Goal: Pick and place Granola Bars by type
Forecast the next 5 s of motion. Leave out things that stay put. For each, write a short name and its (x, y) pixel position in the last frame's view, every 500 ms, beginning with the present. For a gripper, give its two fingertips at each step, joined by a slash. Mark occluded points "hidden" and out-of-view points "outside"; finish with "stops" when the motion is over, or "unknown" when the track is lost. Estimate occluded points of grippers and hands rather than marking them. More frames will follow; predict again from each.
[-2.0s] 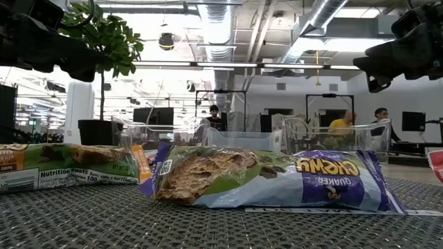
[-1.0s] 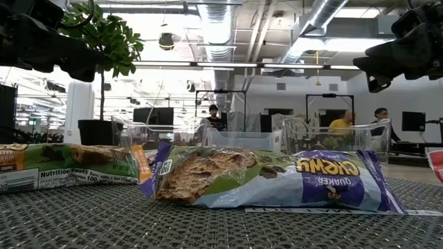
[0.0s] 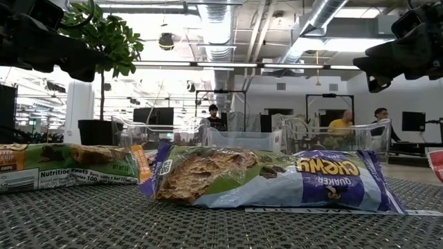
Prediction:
purple Quaker Chewy granola bar: (272, 178) (272, 178) (272, 178) (272, 178) (272, 178) (272, 178) (272, 178) (272, 178) (272, 178) (271, 178) (250, 176)
robot's left gripper: (103, 57)/(85, 48) (103, 58)/(86, 45) (122, 67)/(113, 58) (144, 81)/(138, 79) (159, 82)/(159, 81) (147, 113)/(151, 115) (141, 142)/(147, 146) (137, 144)/(144, 148) (134, 159)/(146, 164) (140, 165)/(150, 168) (146, 165)/(150, 167)

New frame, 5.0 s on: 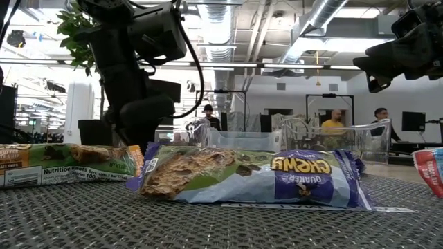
blue-edged granola bar: hidden (159, 152) (199, 95) (219, 67) (225, 59) (224, 62) (214, 72) (218, 71) (229, 78) (233, 108) (227, 123)
robot's left gripper: (146, 165)/(150, 167) (167, 154)/(170, 155) (218, 95)/(220, 94) (238, 51)/(241, 49) (239, 47)/(242, 46) (228, 64)/(231, 62) (216, 71)/(220, 70) (215, 69)/(219, 68) (236, 76)/(240, 75) (242, 113)/(246, 112) (228, 126)/(233, 125)

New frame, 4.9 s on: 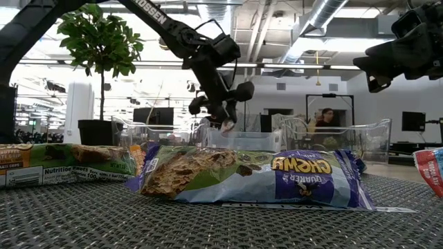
blue-edged granola bar: (228, 122) (225, 128) (229, 137) hidden hidden hidden hidden hidden hidden hidden hidden
robot's left gripper: (231, 124)/(235, 123) (226, 127)/(231, 126) (225, 127)/(233, 126) (233, 123)/(242, 121) (262, 112)/(268, 112) (278, 117)/(279, 117) (269, 124)/(265, 124) (225, 137)/(221, 136) (150, 128)/(154, 125) (77, 93)/(87, 96) (70, 83)/(85, 87)

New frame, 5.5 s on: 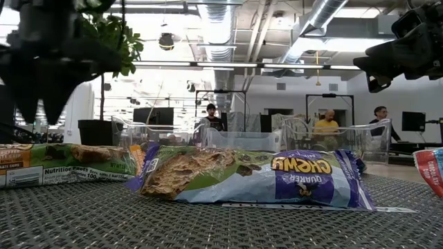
blue granola bar: hidden hidden hidden hidden hidden hidden hidden (120, 95) (144, 69) (158, 68) (166, 68)
robot's left gripper: (24, 124)/(44, 125) outside outside/(10, 142) outside/(9, 160) outside (4, 166)/(6, 166) (58, 147)/(60, 146) (136, 95)/(138, 93) (154, 63)/(155, 62) (163, 67)/(165, 65) (170, 67)/(171, 66)

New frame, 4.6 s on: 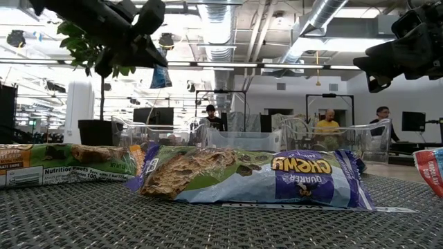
blue granola bar: (161, 68) (169, 67) (186, 64) (218, 62) (261, 65) (279, 71) (283, 71) (285, 70) (287, 68) (293, 61) (299, 54)
robot's left gripper: (166, 66)/(168, 65) (171, 66)/(172, 66) (182, 64)/(182, 64) (224, 56)/(225, 55) (266, 60)/(267, 59) (285, 67)/(286, 67) (288, 67)/(289, 67) (292, 65)/(292, 64) (292, 64)/(293, 64) (298, 56)/(299, 55) (305, 46)/(306, 45)
robot's right gripper: (364, 55)/(354, 63) (364, 55)/(354, 63) (364, 55)/(354, 63) (364, 55)/(354, 63) (364, 55)/(354, 63) (364, 55)/(354, 63) (364, 55)/(354, 63) (364, 54)/(354, 61) (360, 45)/(352, 57) (336, 68)/(337, 77) (325, 61)/(327, 72)

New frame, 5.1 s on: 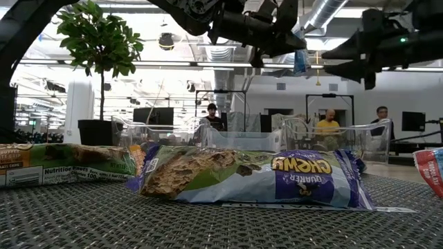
blue granola bar: (300, 53) (300, 52) (299, 52) (298, 58) (299, 69) (304, 87) (311, 108) (306, 123) (304, 137) hidden hidden
robot's left gripper: (305, 46)/(306, 45) (305, 45)/(306, 44) (305, 45)/(306, 44) (297, 55)/(299, 54) (285, 62)/(297, 56) (280, 63)/(297, 57) (280, 67)/(296, 63) (279, 72)/(295, 68) stops
robot's right gripper: (320, 59)/(323, 71) (301, 60)/(306, 69) (292, 65)/(297, 71) (294, 69)/(295, 70) (298, 78)/(299, 79) (313, 101)/(314, 102) (313, 112)/(315, 113) (305, 117)/(308, 120) (302, 114)/(310, 122) (292, 96)/(297, 106) (301, 73)/(301, 82)

